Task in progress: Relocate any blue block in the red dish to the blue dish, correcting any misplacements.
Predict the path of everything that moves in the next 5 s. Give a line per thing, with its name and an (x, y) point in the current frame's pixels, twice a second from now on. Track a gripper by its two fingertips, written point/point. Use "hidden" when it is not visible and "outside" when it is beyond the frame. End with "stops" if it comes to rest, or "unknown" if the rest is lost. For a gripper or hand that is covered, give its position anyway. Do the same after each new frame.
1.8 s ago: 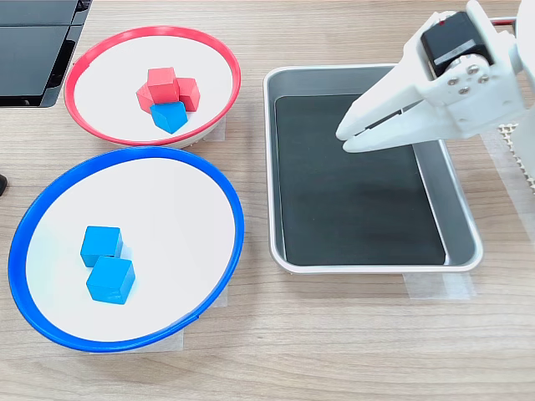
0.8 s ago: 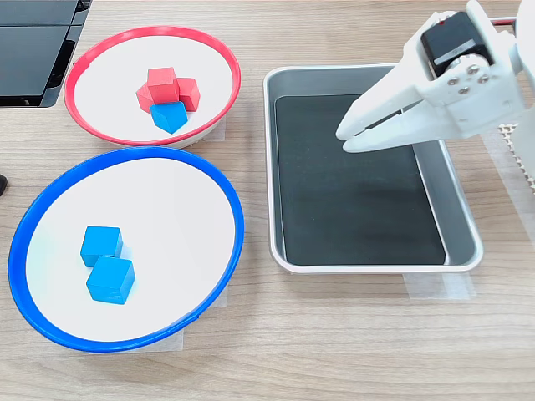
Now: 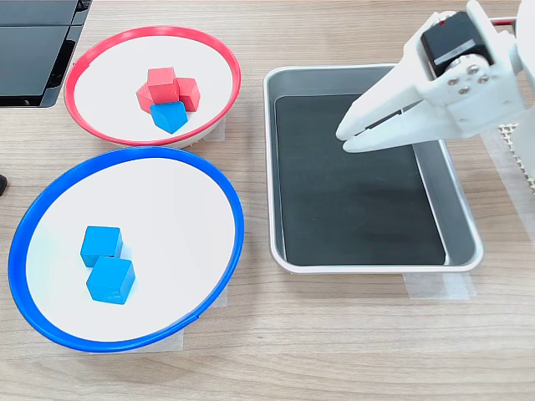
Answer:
gripper: (345, 153)/(345, 153) (335, 110)/(335, 110) (260, 46)/(260, 46) (198, 28)/(198, 28) (196, 74)/(196, 74) (195, 117)/(184, 121) (201, 124)/(181, 132) (197, 117)/(177, 124) (179, 107)/(159, 113) (177, 112)/(157, 119) (175, 116)/(158, 123)

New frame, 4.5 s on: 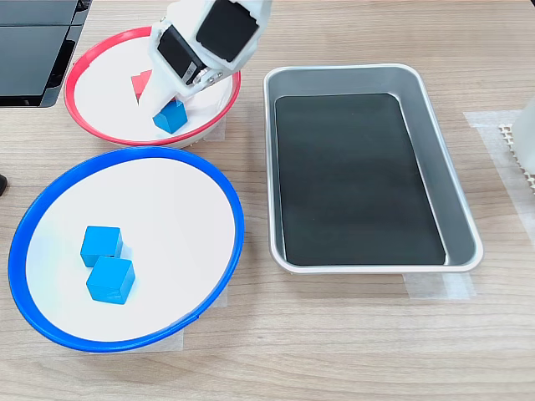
blue cube: (170, 116) (168, 119) (168, 114) (164, 118) (160, 120) (155, 120) (162, 190) (166, 231) (163, 257) stops
red cube: (157, 86) (155, 88) (155, 85) (159, 93) (160, 104) (159, 114) (159, 114) (159, 114) (159, 114) hidden hidden
gripper: (177, 112)/(157, 119) (175, 116)/(158, 123) (178, 115)/(173, 117) (179, 120)/(178, 120) (162, 112)/(161, 112) (161, 117)/(160, 118) (166, 198)/(165, 199) (175, 235)/(172, 237) (184, 247)/(157, 269) (148, 149)/(145, 149) (295, 132)/(295, 132)

